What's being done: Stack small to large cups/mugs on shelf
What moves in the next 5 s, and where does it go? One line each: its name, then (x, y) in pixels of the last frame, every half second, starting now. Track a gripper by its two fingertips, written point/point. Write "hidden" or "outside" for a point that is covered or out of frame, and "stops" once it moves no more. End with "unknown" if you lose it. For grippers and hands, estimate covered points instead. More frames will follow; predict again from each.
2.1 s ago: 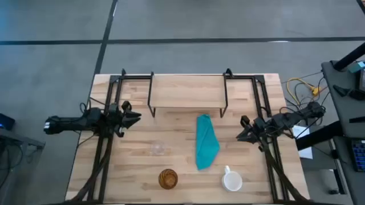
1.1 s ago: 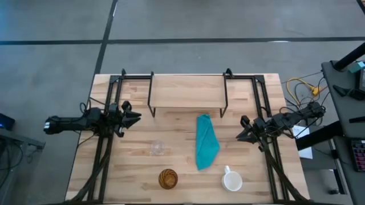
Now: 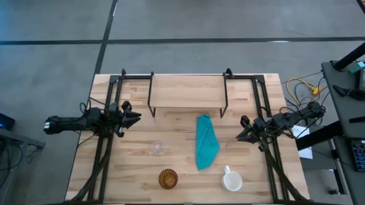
robot's right gripper: (237, 140)/(236, 138) (237, 139)/(236, 138) (236, 139)/(236, 138) (235, 135)/(235, 134) (238, 129)/(237, 128) (234, 128)/(233, 127) (233, 120)/(232, 118) (229, 136)/(229, 134) (237, 159)/(237, 157) (228, 163)/(229, 161) (222, 164)/(222, 159)

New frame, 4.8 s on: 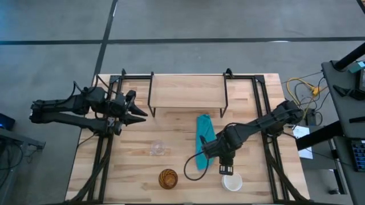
amber ribbed cup: (168, 179) (168, 179) (168, 179) (168, 179) (168, 179) (168, 179) (168, 179) (168, 179) (168, 179) (168, 179) (173, 169)
robot's right gripper: (225, 163)/(225, 160) (213, 168)/(212, 162) (198, 168)/(193, 163) (188, 168)/(184, 164) (179, 176)/(174, 172) (178, 185)/(173, 182) (179, 185)/(174, 182) (176, 187)/(172, 184) stops

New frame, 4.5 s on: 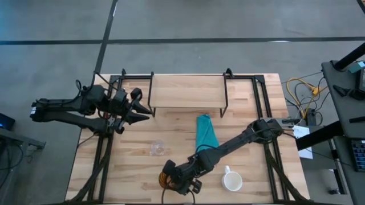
amber ribbed cup: (168, 179) (173, 169) (178, 160) (187, 143) (208, 100) (215, 85) (215, 86) (213, 86) stops
robot's right gripper: (175, 186)/(172, 183) (175, 184)/(174, 183) (178, 173)/(178, 173) (188, 152)/(188, 152) (206, 104)/(206, 103) (210, 87)/(210, 87) (211, 88)/(211, 88) (206, 87)/(206, 87) (206, 87)/(206, 87) (206, 90)/(206, 89) (204, 91)/(204, 91)

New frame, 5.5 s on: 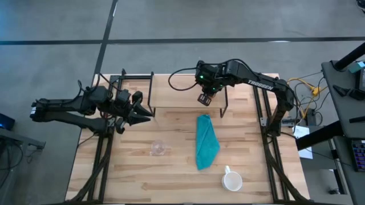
robot's left gripper: (152, 116)/(150, 119) (151, 115)/(149, 119) (150, 115)/(148, 118) (149, 115)/(147, 118) (149, 115)/(147, 118) (150, 115)/(149, 118) (160, 118)/(159, 120) (173, 125)/(171, 128) (162, 119)/(159, 123) (146, 123)/(142, 126) (136, 121)/(131, 124)
robot's right gripper: (204, 92)/(204, 91) (203, 94)/(205, 91) (204, 93)/(205, 91) (208, 94)/(210, 91) (211, 96)/(212, 94) (221, 119)/(221, 117) (232, 149)/(230, 146) (230, 162)/(230, 160) (234, 169)/(234, 164) (230, 174)/(232, 169) (233, 182)/(235, 177)

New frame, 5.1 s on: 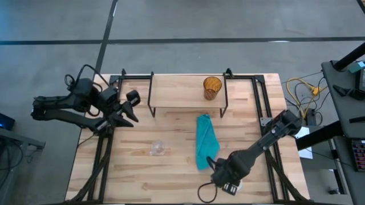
white mug: (232, 180) (231, 180) (231, 180) (230, 181) (231, 181) (231, 182) (227, 178) (215, 156) (203, 140) (198, 134) (194, 135)
robot's left gripper: (136, 121)/(132, 125) (147, 123)/(143, 126) (144, 121)/(140, 125) (140, 120)/(136, 124) (140, 120)/(136, 124) (140, 120)/(136, 124) (143, 122)/(139, 125) (155, 128)/(152, 131) (171, 127)/(169, 130) (184, 122)/(183, 125) (186, 122)/(184, 126)
robot's right gripper: (234, 180)/(236, 175) (236, 176)/(238, 171) (237, 175)/(239, 170) (234, 177)/(237, 172) (235, 179)/(237, 175) (236, 177)/(236, 177) (231, 174)/(231, 174) (220, 149)/(220, 149) (210, 129)/(210, 129) (205, 124)/(205, 124) (200, 124)/(200, 124)

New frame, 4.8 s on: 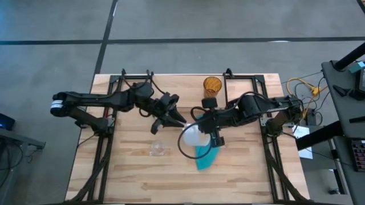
white mug: (196, 135) (192, 134) (191, 134) (191, 134) (192, 134) (194, 134) (194, 134) (192, 127) (194, 117) (195, 108) (197, 99)
robot's left gripper: (186, 122)/(184, 126) (187, 123)/(185, 127) (187, 124)/(185, 127) (185, 127)/(185, 128) (185, 127)/(185, 128) (185, 127)/(185, 128) (185, 128)/(184, 129) (183, 130)/(182, 131) (185, 125)/(185, 125) (189, 111)/(189, 111) (198, 114)/(198, 114)
robot's right gripper: (200, 125)/(200, 125) (196, 125)/(196, 125) (195, 125)/(195, 125) (195, 125)/(195, 125) (196, 124)/(196, 124) (198, 122)/(198, 122) (199, 122)/(199, 122) (203, 122)/(203, 118) (213, 117)/(213, 113) (217, 115)/(217, 111) (216, 115)/(216, 112)

